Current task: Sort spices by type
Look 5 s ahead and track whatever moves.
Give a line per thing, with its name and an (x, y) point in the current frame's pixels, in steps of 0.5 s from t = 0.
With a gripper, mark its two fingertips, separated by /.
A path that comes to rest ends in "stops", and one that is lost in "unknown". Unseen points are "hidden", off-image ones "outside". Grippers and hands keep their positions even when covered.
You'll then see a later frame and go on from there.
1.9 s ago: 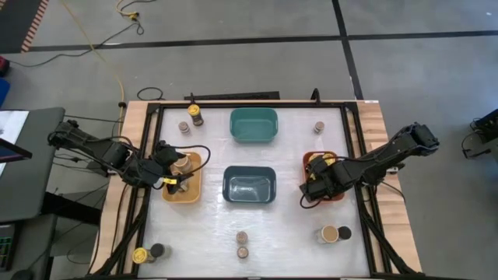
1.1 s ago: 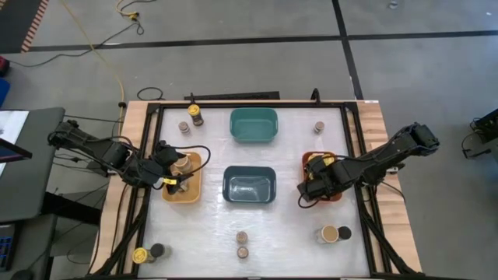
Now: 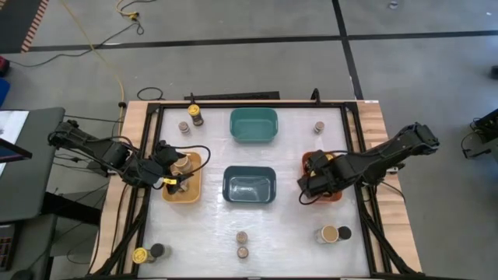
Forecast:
robot's right gripper: (307, 177)/(323, 168) (303, 178)/(319, 170) (313, 189)/(330, 185) (322, 202)/(340, 200) (326, 227)/(343, 222) (334, 236)/(346, 223) (337, 243)/(339, 224) (334, 241)/(334, 221) (328, 242)/(331, 221) (327, 240)/(331, 219) (329, 247)/(327, 225)

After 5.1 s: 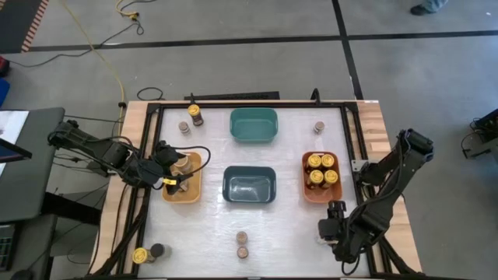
tan-lidded spice jar: (326, 235) (327, 235) (320, 232) (295, 219) (258, 200) (235, 187) (234, 182) (233, 180) (232, 180) (232, 179) (230, 174)
robot's left gripper: (187, 157)/(193, 174) (187, 157)/(193, 174) (187, 157)/(193, 174) (188, 153)/(192, 172) (189, 156)/(191, 176) (206, 165)/(206, 186) (225, 173)/(224, 193) (234, 173)/(233, 192) (238, 170)/(237, 188) (241, 174)/(239, 189) (241, 173)/(239, 189)
robot's right gripper: (330, 246)/(327, 224) (329, 246)/(327, 225) (322, 242)/(324, 226) (286, 214)/(292, 199) (241, 198)/(247, 182) (235, 192)/(242, 176) (232, 186)/(238, 170) (229, 185)/(235, 169) (228, 185)/(234, 169) (229, 186)/(235, 169) (225, 184)/(235, 166)

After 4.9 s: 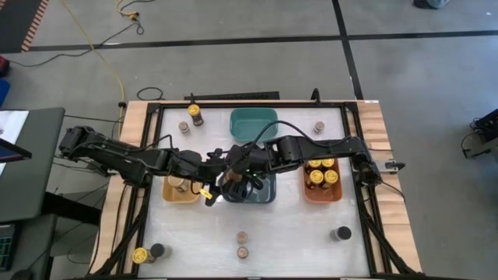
tan-lidded spice jar: (233, 177) (219, 161) (222, 155) (226, 148) (231, 143) (240, 141) (241, 141) (242, 144) stops
robot's left gripper: (241, 174)/(239, 189) (227, 156)/(227, 171) (208, 145)/(209, 159) (220, 139)/(223, 151) (242, 140)/(246, 152) (249, 135)/(254, 149) (250, 139)/(254, 153) stops
robot's right gripper: (225, 185)/(234, 167) (245, 171)/(258, 153) (266, 184)/(283, 168) (278, 178)/(288, 162) (273, 148)/(277, 136) (258, 145)/(262, 134) (252, 170)/(248, 151) (244, 172)/(241, 152) (242, 165)/(240, 147) stops

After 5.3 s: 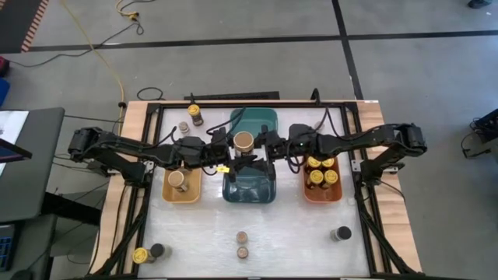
tan-lidded spice jar: (244, 145) (243, 151) (243, 151) (244, 151) (244, 150) (244, 150) (245, 150) (245, 150) (245, 150) (244, 149) (233, 147)
robot's left gripper: (253, 139)/(257, 153) (253, 148)/(257, 164) (232, 134)/(236, 149) (220, 119)/(230, 132) (237, 118)/(248, 130) (239, 134)/(250, 146) (238, 142)/(249, 156) (239, 144)/(248, 155) (239, 144)/(248, 154) (240, 144)/(248, 154) (222, 136)/(231, 147)

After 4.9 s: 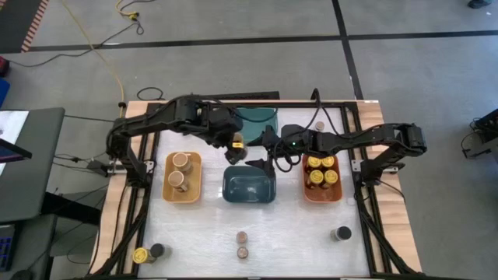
tan-lidded spice jar: (237, 146) (213, 152) (196, 163) (190, 170) (188, 172) (187, 173) stops
robot's left gripper: (230, 138)/(239, 149) (207, 140)/(217, 151) (192, 158)/(202, 167) (188, 168)/(198, 178) (187, 170)/(197, 179) (180, 168)/(190, 176) (182, 171)/(193, 179) stops
robot's right gripper: (245, 163)/(247, 145) (246, 166)/(248, 149) (245, 166)/(248, 150) (245, 170)/(247, 154) (246, 175)/(247, 159) stops

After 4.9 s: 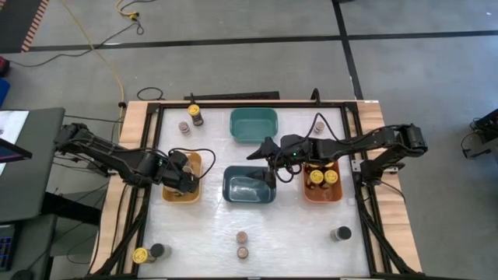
robot's left gripper: (182, 173)/(194, 179) (181, 173)/(195, 179) (181, 173)/(195, 178) (179, 168)/(192, 171) (179, 169)/(192, 171) (184, 143)/(197, 146) (182, 128)/(195, 131) (178, 124)/(190, 128) stops
robot's right gripper: (246, 175)/(247, 159) (246, 175)/(247, 159) (246, 175)/(247, 159) (246, 175)/(247, 158) (246, 175)/(247, 159) (248, 177)/(250, 161) (247, 167)/(251, 153) (247, 161)/(252, 148) stops

